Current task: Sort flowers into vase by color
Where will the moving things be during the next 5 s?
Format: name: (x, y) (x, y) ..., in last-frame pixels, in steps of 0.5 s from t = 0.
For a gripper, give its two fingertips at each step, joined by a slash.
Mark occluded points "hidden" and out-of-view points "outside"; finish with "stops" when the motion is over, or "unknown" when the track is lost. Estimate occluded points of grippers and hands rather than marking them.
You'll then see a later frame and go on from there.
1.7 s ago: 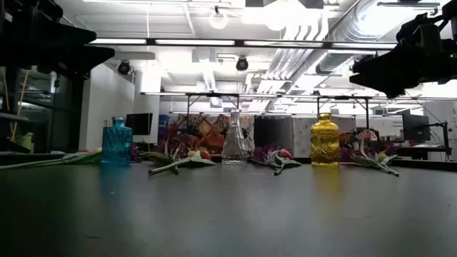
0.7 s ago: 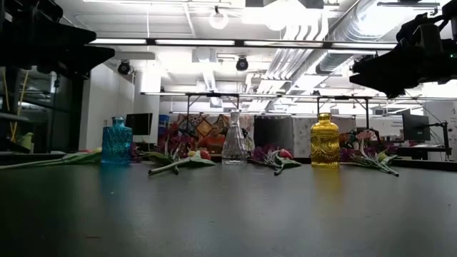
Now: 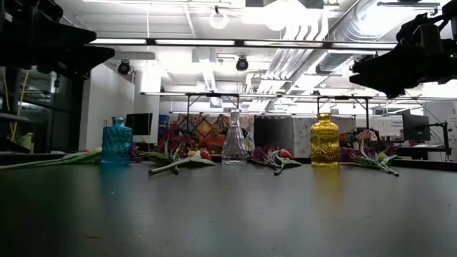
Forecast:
right gripper: (352, 68)/(349, 79) (352, 68)/(349, 79) (352, 68)/(349, 79) (352, 68)/(349, 79) (352, 68)/(349, 79) (352, 68)/(349, 79) (352, 68)/(349, 79) (352, 68)/(349, 79) (352, 68)/(349, 79) (352, 65)/(349, 77) (353, 53)/(349, 69)

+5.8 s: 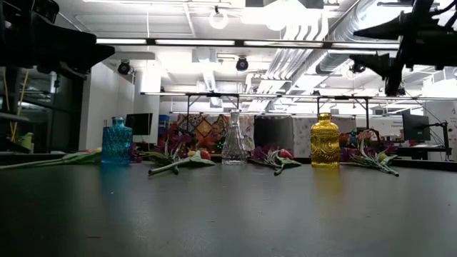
yellow glass vase: (325, 142) (325, 142) (325, 142) (325, 142) (325, 142) (325, 142) (325, 142) (316, 142) stops
right gripper: (353, 33)/(349, 56) (337, 20)/(331, 44) (300, 3)/(293, 29) (305, 44)/(308, 61) (326, 83)/(341, 90) (333, 94)/(349, 100) (354, 124)/(373, 125) (361, 156)/(383, 155) (359, 162)/(380, 161) (365, 161)/(375, 161) (364, 154)/(369, 153)

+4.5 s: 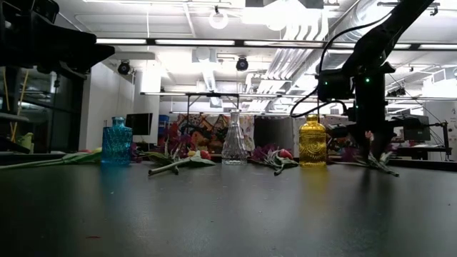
purple flower bunch: (364, 156) (362, 149) (354, 118) (316, 51) (302, 38) (297, 41) (309, 48) (305, 56) (298, 68) (298, 84) (298, 84)
yellow tulip: (385, 163) (394, 163) stops
right gripper: (365, 161)/(375, 161) (364, 154)/(369, 153) (356, 119)/(359, 119) (319, 55)/(321, 57) (303, 39)/(305, 41) (293, 37)/(296, 40) (301, 42)/(304, 45) (302, 51)/(305, 53) (298, 63)/(302, 65) (294, 65)/(303, 74) (302, 85)/(317, 97)

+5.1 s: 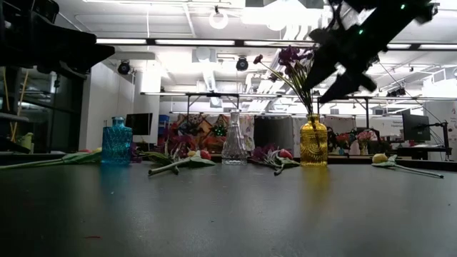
purple flower bunch: (266, 156) (266, 156) (266, 156) (266, 156) (266, 156) (266, 149) (272, 118) (302, 84) (294, 49) (301, 20) (303, 22)
red tulip: (286, 161) (286, 161) (286, 161) (286, 161) (286, 161) (293, 161) (316, 164) stops
right gripper: (303, 89)/(319, 101) (269, 126)/(288, 133) (255, 152)/(278, 153) (254, 158)/(278, 159) (257, 161)/(275, 163) (263, 157)/(268, 158) (282, 121)/(286, 122) (310, 85)/(313, 86) (300, 55)/(302, 57) (299, 28)/(301, 30) (304, 36)/(307, 38)

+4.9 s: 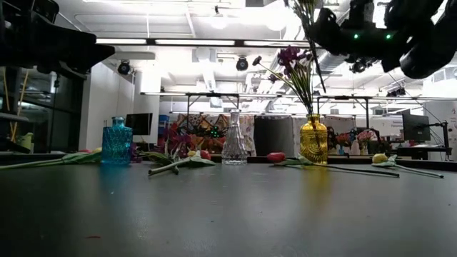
purple flower bunch: (298, 84) (296, 86) (297, 85) (297, 84) (296, 86) (296, 85) (296, 85) (297, 85) (300, 87) (303, 87) (307, 87)
purple flower bunch: (305, 16) (296, 46) (301, 24) (306, 1) (288, 20) (284, 30) (281, 41) (276, 51) (273, 54) (262, 71) (235, 138)
right gripper: (307, 32)/(310, 34) (293, 51)/(296, 54) (297, 26)/(300, 28) (301, 0)/(303, 2) (281, 25)/(284, 26) (283, 39)/(285, 40) (284, 52)/(286, 54) (281, 63)/(284, 65) (281, 69)/(284, 71) (280, 69)/(286, 71) (280, 68)/(289, 71)

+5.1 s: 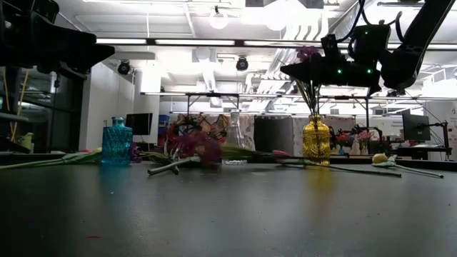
purple flower bunch: (230, 151) (230, 153) (230, 153) (230, 153) (230, 153) (230, 153) (230, 144) (230, 120) (230, 96) (264, 59) (314, 25)
right gripper: (280, 68)/(289, 71) (271, 63)/(273, 66) (267, 55)/(267, 59) (254, 67)/(252, 72) (244, 106)/(242, 110) (247, 144)/(246, 149) (246, 141)/(245, 147) (242, 123)/(242, 127) (238, 105)/(240, 108) (265, 66)/(268, 68) (308, 24)/(311, 26)

